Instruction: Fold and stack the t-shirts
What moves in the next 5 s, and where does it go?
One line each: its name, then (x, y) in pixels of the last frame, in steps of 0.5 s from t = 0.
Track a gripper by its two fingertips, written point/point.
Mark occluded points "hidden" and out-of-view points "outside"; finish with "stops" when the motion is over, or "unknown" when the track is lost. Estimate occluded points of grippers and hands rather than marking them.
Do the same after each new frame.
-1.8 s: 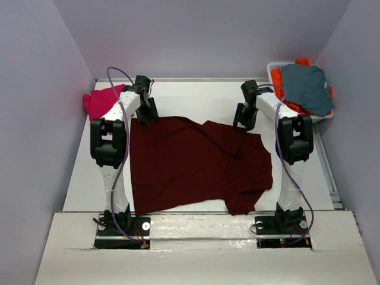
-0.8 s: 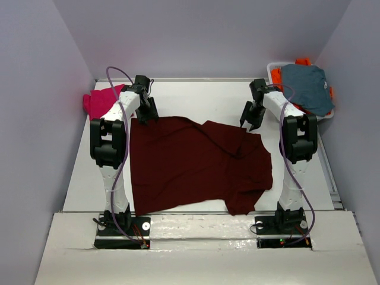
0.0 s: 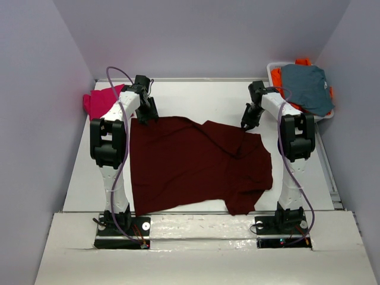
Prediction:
robot's right gripper: (242, 130)/(244, 131) (242, 127)/(242, 127) (238, 113)/(238, 113) (220, 143)/(220, 143) (211, 160)/(217, 162) (211, 157)/(222, 159) (210, 157)/(215, 158) (210, 158)/(215, 160) (211, 157)/(216, 158) (212, 156)/(212, 156) (209, 129)/(209, 129)

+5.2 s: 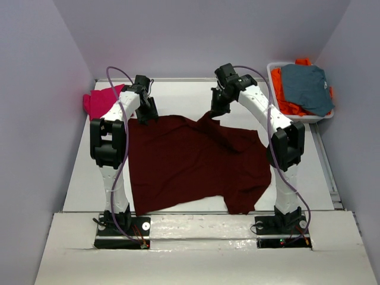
dark red t-shirt: (197, 160) (198, 159) (199, 154) (201, 152) (202, 151) stops
robot's left gripper: (148, 125)/(156, 122) (148, 125)/(156, 122) (147, 127)/(155, 124) (145, 127)/(153, 125) (143, 127)/(151, 125) (143, 113)/(151, 111) (137, 106)/(144, 103) (136, 109)/(143, 106) (135, 111)/(142, 108) (137, 114)/(144, 110) (141, 113)/(148, 110)
robot's right gripper: (210, 117)/(210, 117) (223, 107)/(223, 107) (229, 95)/(229, 95) (231, 82)/(231, 82) (233, 73)/(233, 73) (231, 81)/(231, 81) stops

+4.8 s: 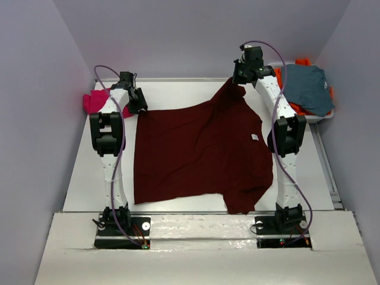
dark red t-shirt: (203, 149) (203, 149) (203, 149) (203, 149) (204, 150) (203, 153) (203, 158) (204, 161) stops
robot's left gripper: (140, 113)/(147, 110) (142, 113)/(147, 110) (142, 112)/(142, 112) (139, 109)/(139, 109) (140, 111)/(140, 111) (141, 121)/(141, 121) (141, 129)/(141, 129) (139, 130)/(139, 130) (137, 134)/(137, 134) (132, 138)/(142, 133) (132, 138)/(142, 133)
robot's right gripper: (232, 80)/(232, 80) (232, 80)/(232, 80) (232, 80)/(232, 80) (234, 83)/(234, 83) (239, 87)/(239, 87) (240, 107)/(240, 107) (243, 120)/(243, 120) (249, 133)/(249, 133) (256, 135)/(256, 135) (253, 139)/(255, 139) (247, 135)/(258, 139)

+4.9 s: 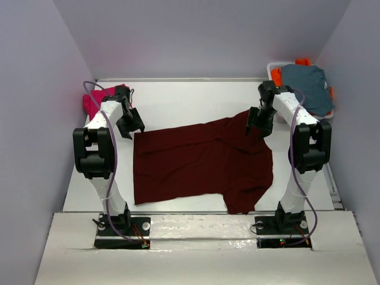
robot's left gripper: (132, 138)/(142, 133) (133, 135)/(142, 130) (134, 132)/(143, 127) (134, 129)/(143, 125) (134, 129)/(143, 125) (134, 129)/(143, 125) (134, 129)/(143, 125) (135, 134)/(144, 130) (135, 143)/(144, 138) (139, 137)/(142, 136) (140, 134)/(140, 134)
robot's right gripper: (247, 135)/(258, 139) (246, 131)/(256, 135) (248, 117)/(258, 120) (255, 111)/(265, 114) (252, 115)/(261, 118) (250, 118)/(257, 120) (253, 121)/(253, 121) stops

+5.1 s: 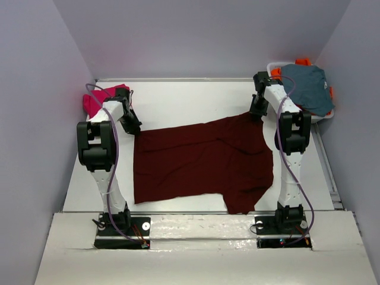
dark red t-shirt: (205, 161) (206, 161) (206, 160) (206, 160) (206, 160) (205, 160) (205, 160) (205, 160) (205, 160) (204, 156) (203, 150)
robot's left gripper: (139, 134)/(139, 134) (138, 134)/(138, 134) (137, 134)/(137, 134) (137, 134)/(137, 134) (134, 135)/(138, 133) (130, 133)/(137, 129) (144, 125)/(152, 122) (151, 134)/(158, 132) (153, 138)/(160, 135) (155, 128)/(162, 125) (154, 122)/(160, 119)
robot's right gripper: (255, 121)/(255, 121) (258, 121)/(258, 121) (260, 121)/(260, 121) (261, 121)/(261, 121) (254, 118)/(265, 121) (256, 115)/(267, 119) (250, 117)/(261, 121) (245, 121)/(256, 125) (242, 121)/(252, 124) (240, 118)/(250, 121) (238, 110)/(248, 113)

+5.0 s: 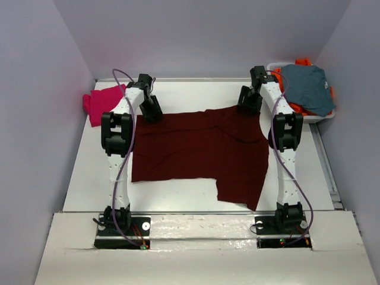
robot's left gripper: (154, 122)/(161, 119) (148, 114)/(155, 110) (146, 112)/(153, 108) (141, 107)/(149, 103) (141, 110)/(149, 106) stops
robot's right gripper: (238, 110)/(248, 114) (237, 100)/(248, 104) (237, 97)/(248, 102) (236, 123)/(246, 129) (232, 127)/(242, 132) (232, 126)/(243, 130) (235, 127)/(246, 131) (237, 127)/(249, 131) (240, 127)/(251, 131) (238, 125)/(250, 130) (235, 125)/(246, 130)

